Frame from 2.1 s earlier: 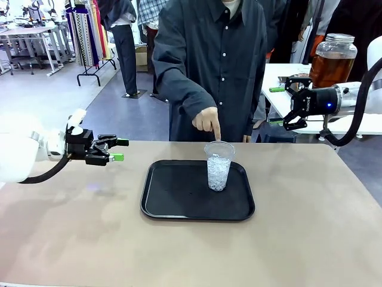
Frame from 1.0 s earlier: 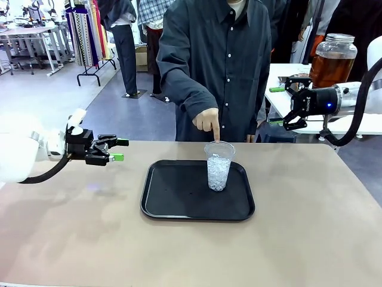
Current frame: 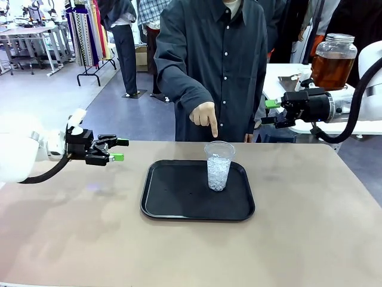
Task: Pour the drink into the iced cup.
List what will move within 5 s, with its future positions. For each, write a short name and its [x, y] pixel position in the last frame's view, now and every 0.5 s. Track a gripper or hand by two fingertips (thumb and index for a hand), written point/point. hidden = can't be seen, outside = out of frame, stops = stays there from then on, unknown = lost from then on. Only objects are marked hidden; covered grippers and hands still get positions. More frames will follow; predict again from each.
hand on the left: [210, 124]/[215, 137] [211, 123]/[217, 136] [211, 125]/[217, 138] [211, 126]/[217, 140] [211, 128]/[217, 141] [211, 129]/[217, 142] [210, 129]/[217, 141] [203, 121]/[208, 130] [184, 129]/[181, 134] [177, 142]/[174, 148] [177, 142]/[174, 148]
robot's right gripper: [261, 122]/[265, 105] [261, 119]/[266, 108] [258, 131]/[263, 142] [252, 141]/[256, 155] [252, 141]/[256, 156] [242, 150]/[243, 166] [234, 155]/[235, 171] [229, 158]/[230, 175] [223, 158]/[225, 175] [215, 160]/[217, 176] [212, 160]/[213, 173]

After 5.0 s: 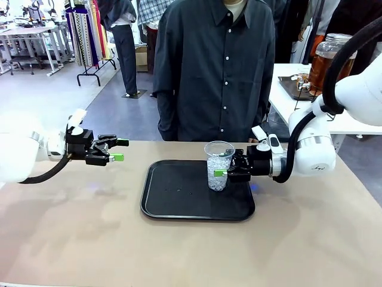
clear plastic cup with ice: [219, 167] [216, 164] [217, 126] [222, 95] [223, 92] [223, 93] [223, 93] [223, 93] [224, 92] [225, 92] [227, 92]
hand on the left: [177, 142]/[174, 148] [175, 141]/[172, 147] [175, 141]/[172, 146] [182, 139]/[179, 144] [195, 116]/[191, 121] [211, 75]/[202, 81] [221, 69]/[225, 73] [223, 70]/[230, 73] stops
robot's right gripper: [212, 160]/[213, 173] [209, 162]/[210, 169] [209, 128]/[210, 134] [215, 86]/[216, 90] [215, 89]/[216, 93] [215, 89]/[216, 93] [215, 89]/[216, 93] [215, 89]/[216, 93] [215, 89]/[216, 92] [216, 88]/[217, 92] [230, 92]/[232, 100]

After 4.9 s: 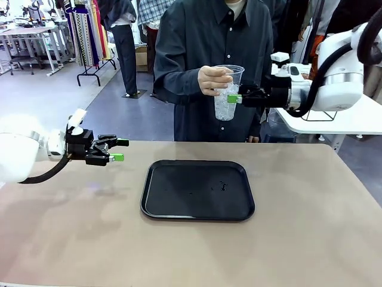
clear plastic cup with ice: [227, 92] [224, 92] [222, 93] [223, 93] [222, 96] [229, 100] [255, 100] [280, 94] [279, 94] [284, 97] [291, 98]
hand on the left: [226, 69]/[233, 72] [224, 69]/[231, 72] [222, 70]/[229, 72] [224, 71]/[231, 73] [223, 73]/[230, 76] [232, 77]/[240, 80] [260, 78]/[269, 80] [291, 74]/[299, 73] [294, 76]/[301, 75] [307, 72]/[311, 72] [307, 69]/[310, 72]
hand on the right: [249, 142]/[254, 145] [249, 141]/[253, 145] [248, 141]/[252, 145] [248, 141]/[252, 145] [247, 141]/[251, 144] [243, 137]/[247, 141] [238, 129]/[242, 133] [266, 102]/[270, 103] [269, 94]/[275, 96] outside outside
robot's right gripper: [225, 91]/[227, 97] [253, 108]/[256, 119] [274, 134]/[280, 152] [278, 140]/[285, 157] stops

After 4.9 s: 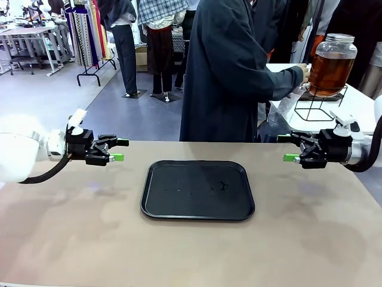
clear plastic cup with ice: [290, 97] [293, 99] [293, 98] [293, 98] [293, 98] [293, 98] [293, 98] [293, 98] [287, 98] [281, 98] [279, 97]
hand on the left: [306, 69]/[310, 72] [308, 68]/[311, 71] [310, 71]/[313, 74] [311, 73]/[314, 76] [311, 73]/[314, 76] [311, 73]/[314, 76] [311, 73]/[314, 76] [306, 74]/[309, 77] [306, 78]/[309, 81] [307, 82]/[310, 86] [303, 89]/[306, 94]

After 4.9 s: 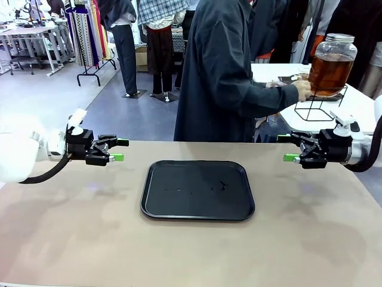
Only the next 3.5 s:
clear plastic cup with ice: [276, 98] [290, 92] [304, 86] [309, 83] stops
hand on the left: [307, 85]/[310, 90] [286, 104]/[286, 110] [266, 122]/[262, 129] [256, 131]/[251, 138] [254, 132]/[249, 140] [253, 132]/[249, 141] [255, 132]/[251, 141] [246, 135]/[241, 142]
hand on the right: [268, 85]/[281, 83] [283, 82]/[294, 79] [298, 79]/[307, 75] [304, 78]/[312, 73] [301, 80]/[307, 72] outside outside outside

